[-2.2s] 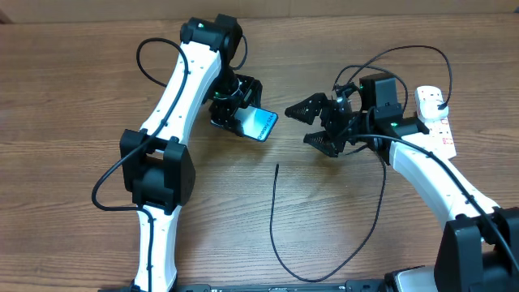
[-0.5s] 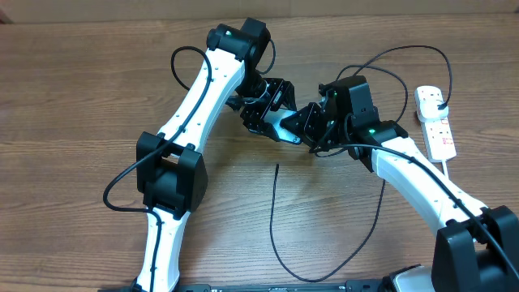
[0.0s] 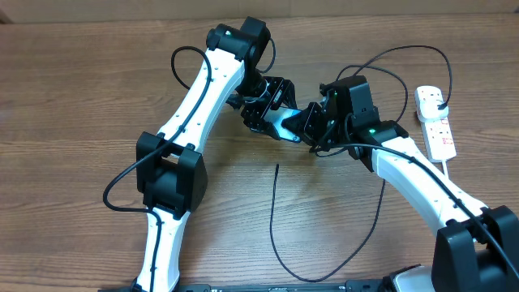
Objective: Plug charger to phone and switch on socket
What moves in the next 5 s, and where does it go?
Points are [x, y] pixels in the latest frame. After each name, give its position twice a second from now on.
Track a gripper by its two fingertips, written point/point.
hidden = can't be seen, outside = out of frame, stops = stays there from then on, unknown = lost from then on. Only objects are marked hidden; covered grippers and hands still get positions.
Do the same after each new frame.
blue-screen Galaxy phone: [278, 124] [284, 124] [297, 119] [303, 100] [307, 80] [307, 64] [308, 63] [309, 64] [310, 66] stops
robot's left gripper: [281, 135]/[294, 110] [277, 138]/[296, 104] [245, 120]/[265, 84] [249, 94]/[268, 58] [257, 77]/[274, 41] [280, 68]/[297, 31] [277, 68]/[293, 31] [246, 76]/[254, 41] [282, 71]/[290, 33] [291, 71]/[301, 35] [294, 72]/[305, 36]
robot's right gripper: [285, 125]/[285, 126] [286, 126]/[286, 126] [303, 121]/[303, 121] [311, 102]/[311, 102] [314, 82]/[314, 82] [315, 66]/[315, 66] [316, 67]/[316, 67] [316, 67]/[316, 67] [318, 65]/[318, 65] [319, 71]/[319, 71] [309, 74]/[309, 74]

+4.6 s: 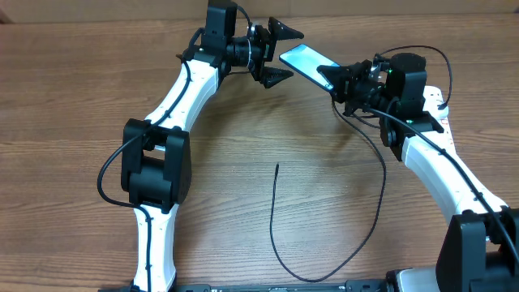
robot's left gripper: [291, 71]/[301, 35] [294, 72]/[305, 35] [294, 72]/[304, 35] [301, 71]/[310, 42] [302, 66]/[309, 47] [303, 66]/[308, 47] [303, 65]/[307, 48] [303, 62]/[306, 51] [304, 58]/[305, 54] stops
robot's right gripper: [319, 72]/[319, 72] [308, 74]/[308, 74] [312, 78]/[312, 78] [313, 75]/[313, 75] [312, 75]/[312, 75] [313, 73]/[313, 73] [312, 72]/[312, 72] [310, 72]/[310, 73] [310, 74]/[310, 74] [310, 73]/[310, 73] [312, 60]/[308, 80]

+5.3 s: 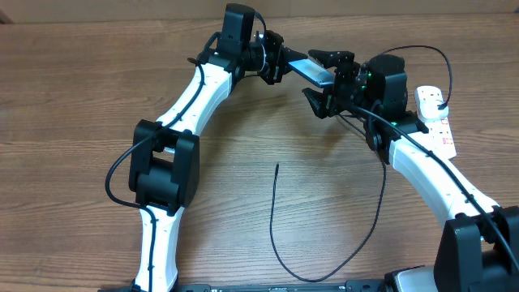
blue-screen Galaxy phone: [309, 71] [267, 66] [254, 72] [248, 80] [236, 76] [228, 74] [221, 72] [216, 71] [212, 70] [207, 69] [206, 69]
robot's left gripper: [304, 58]/[304, 57] [264, 50]/[264, 50] [261, 53]/[261, 53] [260, 55]/[260, 55] [246, 51]/[246, 50] [237, 48]/[237, 48] [232, 47]/[231, 46] [223, 45]/[223, 45] [218, 44]/[218, 44] [213, 43]/[213, 43] [213, 43]/[213, 43]
robot's right gripper: [310, 55]/[305, 89] [322, 53]/[318, 89] [311, 76]/[318, 105] [309, 89]/[323, 113] [320, 90]/[353, 108] [289, 133]/[329, 140] [284, 162]/[321, 168] [281, 180]/[316, 185] [271, 160]/[307, 166] [271, 166]/[307, 172] [264, 164]/[299, 169]

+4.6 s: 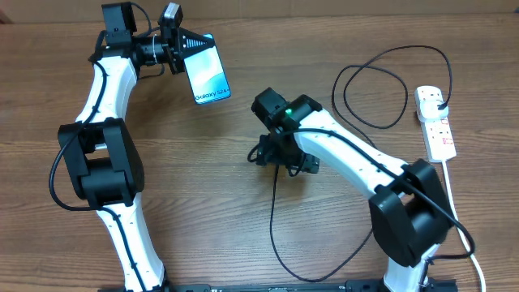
robot's right gripper: [268, 163]/[304, 168] [261, 169]/[296, 173] [266, 172]/[294, 175] [268, 172]/[289, 175] [269, 174]/[289, 176] [269, 173]/[288, 175] [268, 173]/[288, 175] [268, 173]/[287, 175] [269, 174]/[278, 175] [272, 174]/[275, 174] [275, 175]/[276, 175]

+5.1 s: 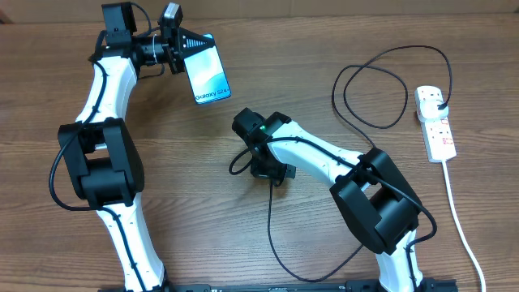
blue-screen Galaxy phone: [206, 69] [206, 66] [207, 63] [207, 60] [208, 56] [209, 52] [210, 49] [210, 50] [210, 50] stops
black charger cable: [381, 160] [378, 158] [375, 155] [372, 153] [371, 152] stops
robot's left gripper: [213, 43]/[213, 43] [213, 43]/[213, 43] [213, 43]/[213, 42] [212, 34]/[212, 34] [209, 26]/[209, 26] [209, 25]/[209, 25] [214, 27]/[214, 26] [214, 27]/[214, 26] [214, 27]/[214, 26] [217, 26]/[217, 25] [219, 22]/[219, 22]
robot's right gripper: [276, 175]/[276, 175] [269, 181]/[269, 181] [232, 132]/[232, 132] [229, 115]/[229, 115] [227, 91]/[227, 91] [226, 87]/[226, 87] [226, 86]/[226, 86] [226, 87]/[226, 87] [227, 88]/[227, 88] stops

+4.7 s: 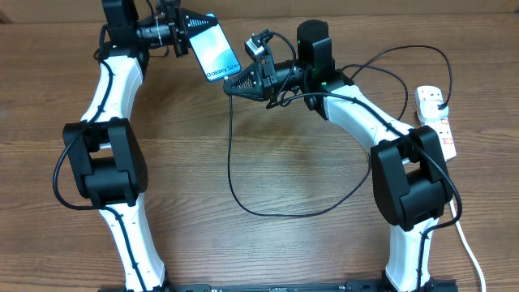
blue-screen Galaxy phone: [213, 48] [215, 51] [218, 54] [231, 62] [247, 71] [264, 80] [267, 92] [267, 105] [268, 118] [267, 123] [269, 128]
robot's left gripper: [217, 22]/[217, 22] [220, 23]/[220, 23] [225, 27]/[225, 26] [223, 28]/[222, 28] [223, 28]/[223, 28] [271, 49]/[271, 49] [259, 87]/[260, 87] [270, 96]/[270, 96] [268, 99]/[269, 98] [267, 103]/[268, 103] [270, 106]/[271, 106]
robot's right gripper: [227, 89]/[227, 89] [225, 92]/[225, 92] [228, 78]/[232, 89] [240, 69]/[244, 87] [298, 85]/[316, 112] [339, 82]/[370, 105] [346, 85]/[379, 106] stops

